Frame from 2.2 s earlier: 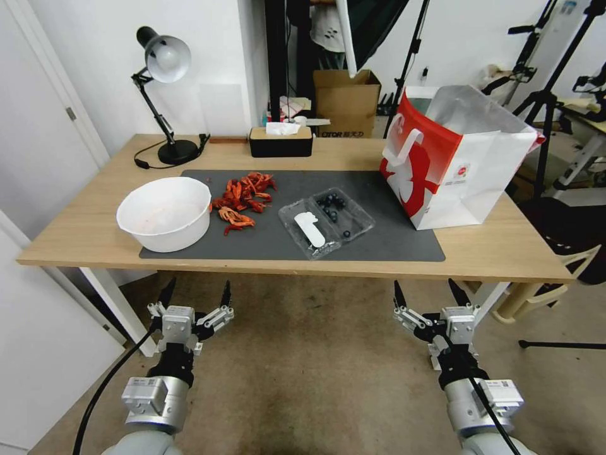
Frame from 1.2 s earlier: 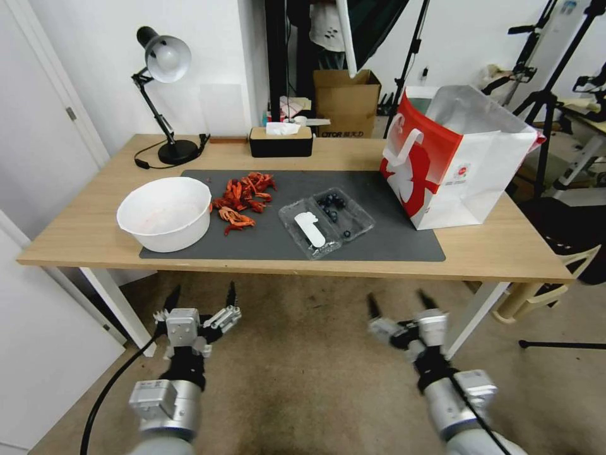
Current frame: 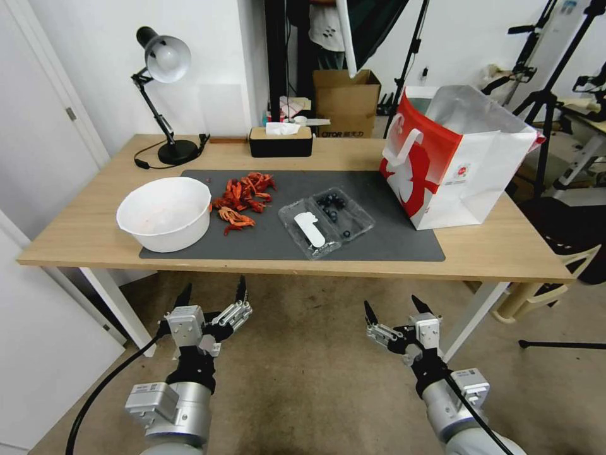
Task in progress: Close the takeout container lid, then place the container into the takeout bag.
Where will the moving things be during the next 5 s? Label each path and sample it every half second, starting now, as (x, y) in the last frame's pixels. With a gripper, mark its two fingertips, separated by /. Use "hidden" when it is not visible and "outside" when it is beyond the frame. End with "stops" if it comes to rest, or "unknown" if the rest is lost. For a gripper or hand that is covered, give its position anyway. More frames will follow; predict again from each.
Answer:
clear plastic clamshell container of blueberries: (327, 222) (327, 222) (327, 222) (327, 222) (327, 222) (327, 222) (327, 222) (326, 222) (323, 221) (318, 219) (315, 218)
robot's left gripper: (192, 285)/(243, 277) (200, 287)/(250, 284) (196, 283)/(247, 281) (208, 282)/(256, 284) (207, 282)/(255, 284) (207, 282)/(255, 284) (206, 282)/(255, 284) (206, 283)/(254, 285) (207, 285)/(255, 286) stops
robot's right gripper: (411, 297)/(366, 303) (415, 286)/(369, 293) (425, 252)/(380, 253) (430, 238)/(387, 237) (409, 237)/(367, 241) (397, 237)/(356, 242) (390, 239)/(350, 245) (383, 239)/(343, 244) (374, 237)/(335, 243) (360, 238)/(321, 243) (347, 238)/(309, 244)

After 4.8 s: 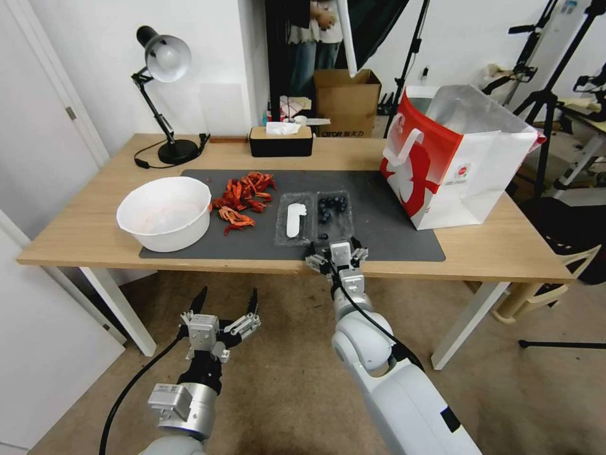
robot's left gripper: (208, 288)/(255, 289) (209, 289)/(256, 289) (207, 288)/(255, 289) (208, 287)/(256, 288) (211, 287)/(258, 288) (222, 281)/(265, 279) (248, 252)/(274, 230) (296, 245)/(319, 220) (317, 244)/(340, 218) (315, 243)/(338, 218) (311, 245)/(333, 219)
robot's right gripper: (352, 238)/(313, 243) (355, 238)/(315, 244) (402, 237)/(359, 239) (424, 237)/(377, 240) (435, 258)/(388, 262) (427, 257)/(381, 262) (428, 266)/(381, 270) (428, 274)/(381, 279) (426, 278)/(379, 283) stops

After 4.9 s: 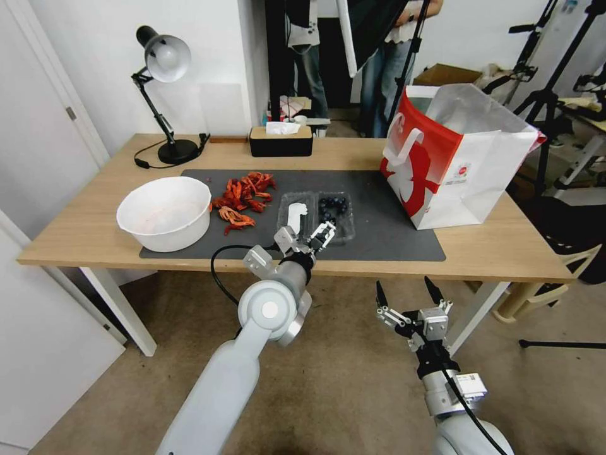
clear plastic clamshell container of blueberries: (315, 218) (315, 218) (315, 213) (323, 214) (330, 215) (336, 214) (340, 212) (345, 210) stops
robot's left gripper: (312, 246)/(334, 219) (306, 245)/(327, 218) (304, 234)/(322, 206) (314, 225)/(337, 202) (312, 221)/(337, 198) (318, 212)/(343, 190) (345, 200)/(369, 176) (361, 198)/(380, 180) (365, 210)/(370, 205) (364, 215)/(364, 215) (357, 219)/(357, 219)
robot's right gripper: (424, 278)/(378, 283) (421, 279)/(375, 284) (419, 283)/(373, 289) (417, 285)/(371, 291) (418, 287)/(372, 293) (419, 286)/(373, 292) (422, 285)/(376, 291) (421, 285)/(375, 290) (421, 283)/(375, 288) (427, 267)/(381, 271) (433, 240)/(401, 225)

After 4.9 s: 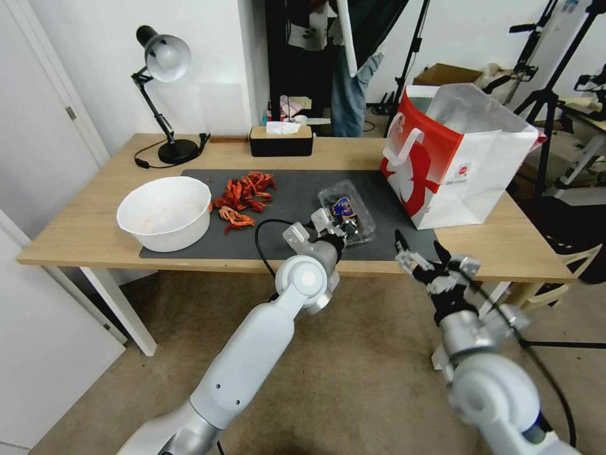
clear plastic clamshell container of blueberries: (346, 213) (346, 214) (346, 214) (346, 215) (346, 215) (345, 216) (343, 217) (344, 217) (348, 218) (354, 205) (355, 167)
robot's left gripper: (358, 217)/(358, 217) (357, 217)/(357, 217) (355, 220)/(355, 220) (354, 221)/(354, 220) (355, 221)/(355, 221) (358, 220)/(358, 220) (356, 221)/(357, 221) (354, 220)/(354, 220) (322, 220)/(322, 220) (286, 238)/(294, 238) (238, 266)/(268, 269)
robot's right gripper: (435, 242)/(397, 232) (411, 219)/(389, 200) (378, 194)/(356, 177) (371, 194)/(344, 183) (365, 205)/(337, 194) (359, 214)/(333, 200) (354, 215)/(337, 205) (350, 214)/(347, 213) (350, 211)/(349, 211) (354, 210)/(354, 210) (349, 195)/(349, 195)

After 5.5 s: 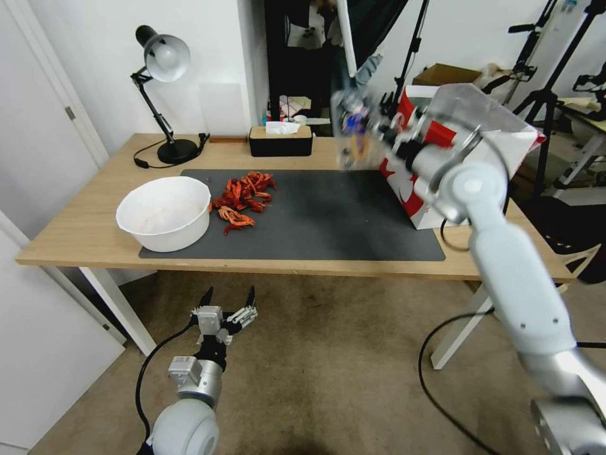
clear plastic clamshell container of blueberries: (356, 130) (429, 62) (459, 70) (454, 83) hidden hidden hidden hidden hidden hidden hidden
robot's right gripper: (369, 113)/(369, 113) (401, 69)/(401, 69) (478, 32)/(478, 31) (471, 76)/(463, 70) (476, 83)/(449, 67) (451, 90)/(412, 86) (434, 157)/(393, 163) (456, 220)/(414, 221) (461, 263)/(418, 259) (446, 280)/(405, 277) (446, 280)/(405, 277)

